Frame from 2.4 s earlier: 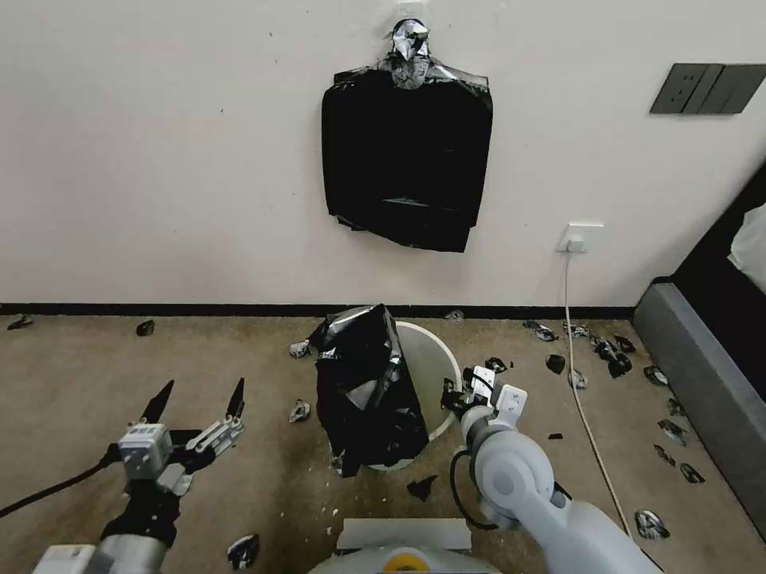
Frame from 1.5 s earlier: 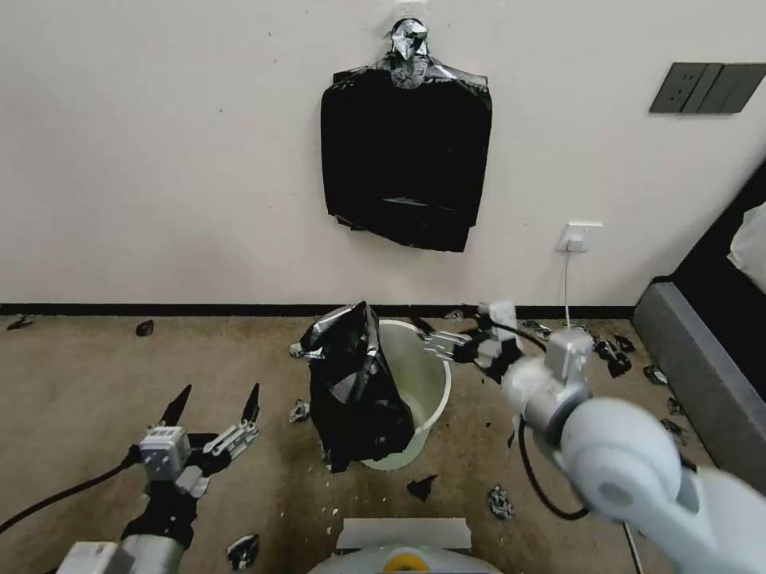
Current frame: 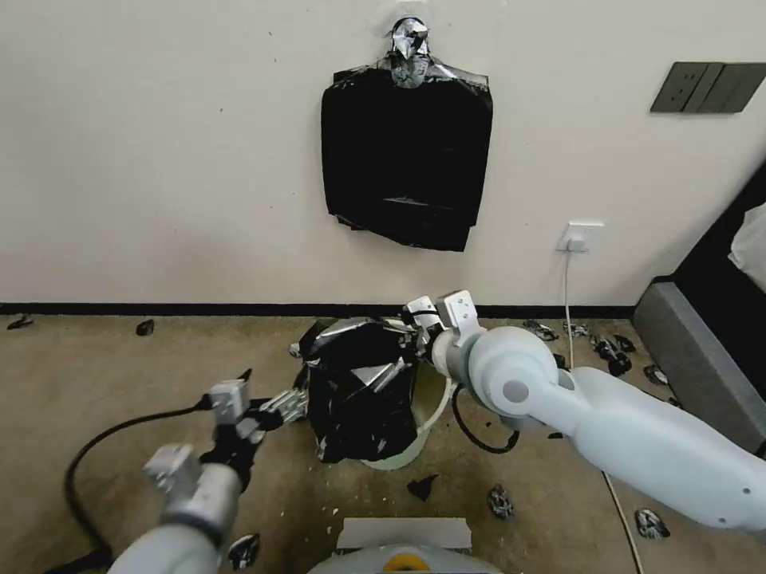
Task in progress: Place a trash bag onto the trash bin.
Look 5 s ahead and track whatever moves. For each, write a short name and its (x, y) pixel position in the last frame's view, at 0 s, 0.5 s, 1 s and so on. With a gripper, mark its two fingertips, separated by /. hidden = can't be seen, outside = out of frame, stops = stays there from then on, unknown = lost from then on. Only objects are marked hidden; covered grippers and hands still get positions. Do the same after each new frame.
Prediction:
black trash bag: (359, 389) (361, 386) (362, 385) (363, 385) (364, 385) (363, 384) (360, 353) (365, 321) (357, 305) (350, 313) (343, 321)
white trash bin: (384, 392) (384, 392) (384, 392) (384, 392) (383, 392) (381, 390) (377, 376) (369, 353) (353, 336) (344, 342) (335, 347)
robot's left gripper: (254, 375)/(309, 370) (281, 375)/(330, 367) (301, 379)/(346, 368) (308, 378)/(353, 371) (328, 381)/(349, 377) (331, 381)/(332, 381) (324, 346)/(325, 346) (325, 317)/(326, 318) (291, 289)/(293, 288) (276, 311)/(277, 311) (268, 326)/(270, 325)
robot's right gripper: (399, 336)/(398, 336) (402, 340)/(402, 340) (404, 339)/(404, 340) (406, 343)/(406, 343) (410, 343)/(410, 344) (408, 349)/(408, 349) (403, 291)/(403, 291) (423, 268)/(423, 268) (432, 326)/(432, 326) (421, 318)/(414, 323) (454, 297)/(419, 313)

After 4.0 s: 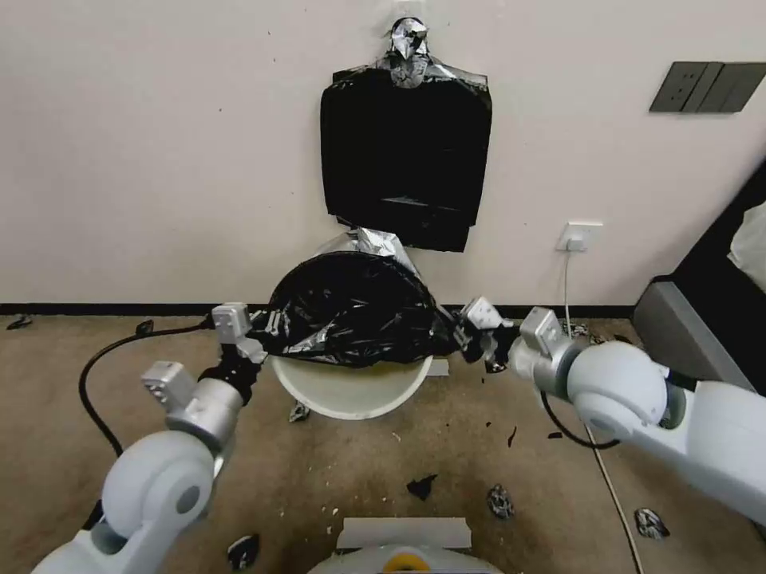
black trash bag: (357, 305) (350, 313) (343, 321) (340, 326) (344, 329) (347, 332) (336, 334) (346, 355) (342, 360) (334, 349) (328, 344)
white trash bin: (353, 336) (344, 342) (335, 347) (331, 352) (337, 357) (342, 361) (333, 338) (343, 356) (341, 361) (333, 351) (328, 346)
robot's left gripper: (291, 289)/(293, 288) (276, 311)/(277, 311) (268, 326)/(270, 325) (277, 326)/(279, 326) (283, 330)/(285, 330) (283, 329)/(285, 329) (274, 324)/(276, 323) (284, 337)/(286, 336) (284, 357)/(286, 356) (274, 346)/(276, 346) (272, 345)/(274, 344)
robot's right gripper: (432, 326)/(432, 326) (421, 318)/(414, 323) (454, 297)/(419, 313) (420, 308)/(378, 358) (409, 342)/(389, 370) (399, 366)/(398, 368) (379, 420)/(379, 420) (383, 448)/(383, 448) (395, 420)/(395, 420) (416, 403)/(403, 430) (440, 386)/(411, 414)

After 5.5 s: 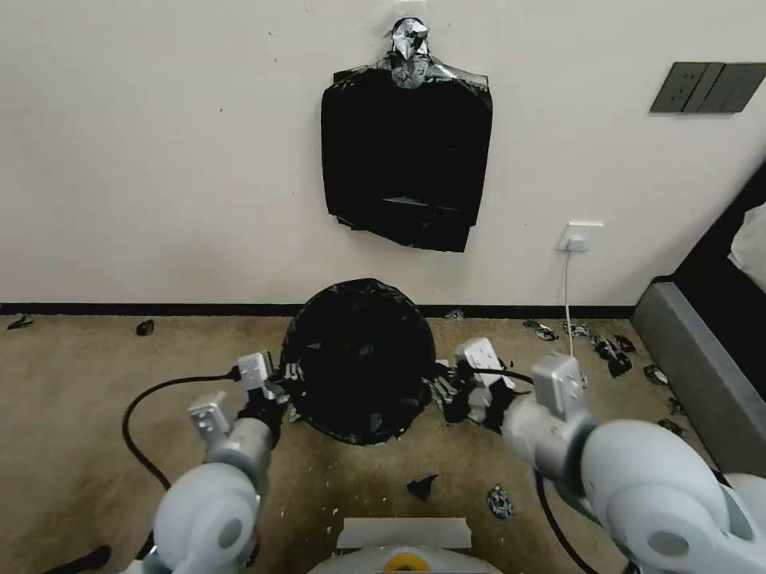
black trash bag: (358, 361) (381, 383) (388, 386) (393, 386) (398, 390) (402, 394) (401, 399) (397, 414) stops
white trash bin: (358, 362) (381, 385) (388, 388) (391, 387) (393, 390) (394, 392) (394, 396) (393, 408) (395, 412) stops
robot's left gripper: (298, 352)/(300, 352) (325, 370)/(327, 370) (325, 366)/(327, 365) (328, 366)/(330, 365) (330, 367)/(332, 367) (332, 370)/(333, 369) (330, 375)/(332, 375) (337, 411)/(338, 410) (338, 401)/(339, 400) (330, 406)/(353, 399) (263, 362)/(317, 360)
robot's right gripper: (426, 366)/(418, 370) (382, 382)/(382, 383) (364, 379)/(364, 379) (375, 382)/(374, 382) (380, 377)/(380, 377) (385, 376)/(385, 376) (386, 377)/(385, 377) (418, 375)/(388, 393) (437, 363)/(389, 391) (442, 364)/(394, 391) (471, 330)/(421, 344)

